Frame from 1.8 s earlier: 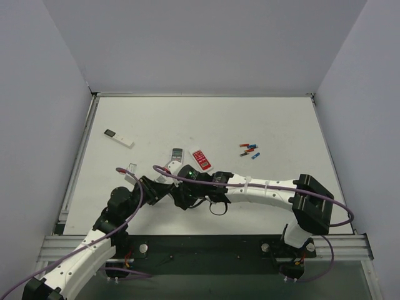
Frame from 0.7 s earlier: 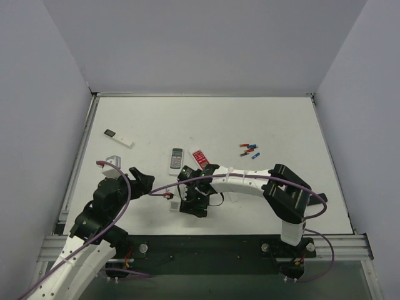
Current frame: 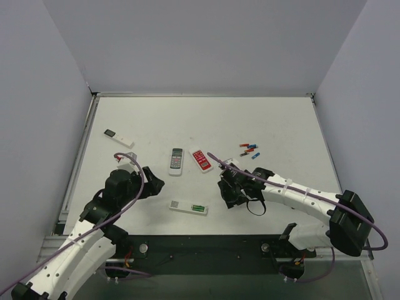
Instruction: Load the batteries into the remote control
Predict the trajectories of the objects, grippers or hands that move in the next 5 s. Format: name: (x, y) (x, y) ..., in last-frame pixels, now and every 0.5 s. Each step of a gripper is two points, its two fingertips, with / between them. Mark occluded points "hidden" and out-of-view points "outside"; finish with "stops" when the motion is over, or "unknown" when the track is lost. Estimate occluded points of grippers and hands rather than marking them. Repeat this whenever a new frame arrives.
robot's left gripper: (148, 185)/(163, 182) (156, 198)/(172, 196) (158, 201)/(174, 200) (159, 204)/(176, 204) (161, 205)/(178, 205) (164, 204)/(177, 204) (167, 203)/(177, 203) stops
robot's right gripper: (229, 204)/(239, 199) (231, 204)/(240, 201) (230, 202)/(237, 200) (231, 202)/(234, 201) (229, 205)/(232, 203) (214, 210)/(216, 206) (210, 212)/(211, 209) (206, 212)/(207, 209) stops

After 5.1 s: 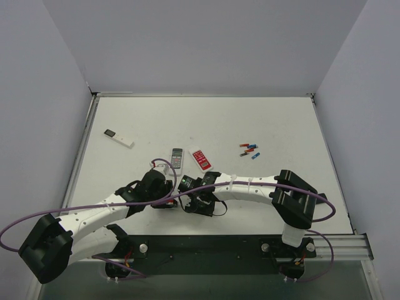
robot's right gripper: (206, 213)/(207, 210) (205, 214)/(206, 209) (204, 214)/(205, 208) (202, 203)/(205, 199) (197, 204)/(199, 201) (197, 208)/(199, 204) stops

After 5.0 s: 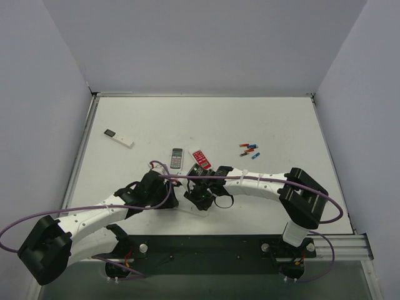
white remote control with QR label: (189, 208) (189, 208) (189, 208) (190, 208) (193, 209) (196, 210) (197, 210) stops
white battery cover: (199, 209) (200, 210) (200, 210) (200, 210) (203, 211) (206, 211) (207, 212) stops
robot's left gripper: (167, 204)/(178, 203) (167, 205)/(178, 204) (166, 205)/(178, 205) (168, 200)/(182, 200) (168, 202)/(182, 203) (176, 206)/(186, 207) (178, 209)/(188, 209) (176, 211)/(187, 211) stops
robot's right gripper: (199, 209)/(199, 207) (198, 211)/(199, 207) (198, 210)/(200, 205) (197, 201)/(201, 195) (206, 206)/(216, 203) (206, 206)/(216, 203) (209, 208)/(219, 205) (206, 209)/(216, 206) (207, 213)/(216, 209) (207, 206)/(216, 203) (212, 210)/(219, 208)

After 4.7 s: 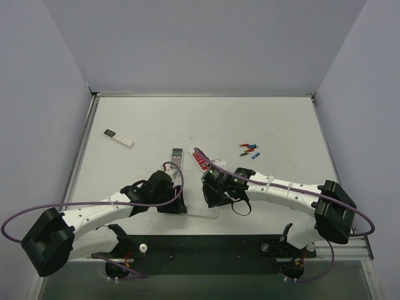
robot's left gripper: (175, 210)/(187, 211) (175, 211)/(187, 212) (175, 211)/(186, 212) (177, 211)/(186, 212) (177, 212)/(187, 213) (178, 213)/(187, 214) (178, 213)/(187, 214) (178, 213)/(186, 214) (178, 213)/(186, 214) (178, 211)/(186, 212) (150, 172)/(168, 168)
robot's right gripper: (210, 205)/(219, 203) (213, 211)/(218, 210) (212, 213)/(216, 213) (212, 214)/(213, 214) (212, 215)/(215, 214) (212, 215)/(216, 214) (211, 217)/(217, 215) (213, 217)/(216, 216) (212, 217)/(215, 216) (210, 215)/(215, 213) (239, 167)/(259, 168)

